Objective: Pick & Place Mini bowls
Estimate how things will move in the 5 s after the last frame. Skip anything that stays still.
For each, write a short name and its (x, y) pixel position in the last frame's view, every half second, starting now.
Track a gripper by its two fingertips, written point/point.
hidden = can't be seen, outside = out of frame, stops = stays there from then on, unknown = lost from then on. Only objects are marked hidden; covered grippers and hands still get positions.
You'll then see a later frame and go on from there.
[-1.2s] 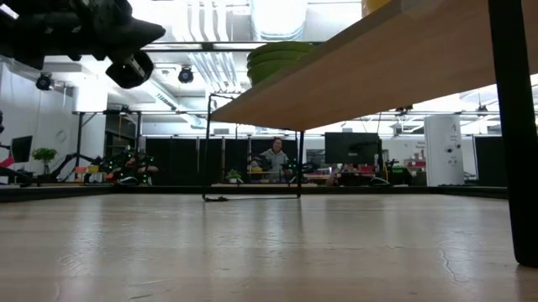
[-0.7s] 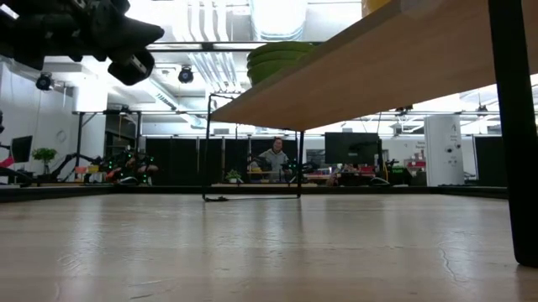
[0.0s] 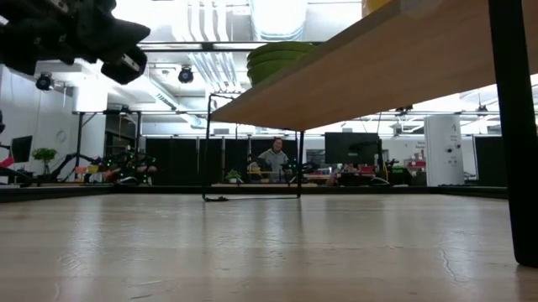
robot's left gripper: (144, 24)/(144, 24) (126, 45)/(126, 45) (122, 42)/(122, 42) (113, 32)/(113, 32) (103, 30)/(103, 30) (103, 34)/(103, 34) (104, 44)/(104, 44) stops
robot's right gripper: (423, 47)/(423, 47) (431, 48)/(431, 48) (432, 72)/(432, 72) (435, 66)/(435, 67) (435, 59)/(435, 59) (436, 70)/(435, 71) stops

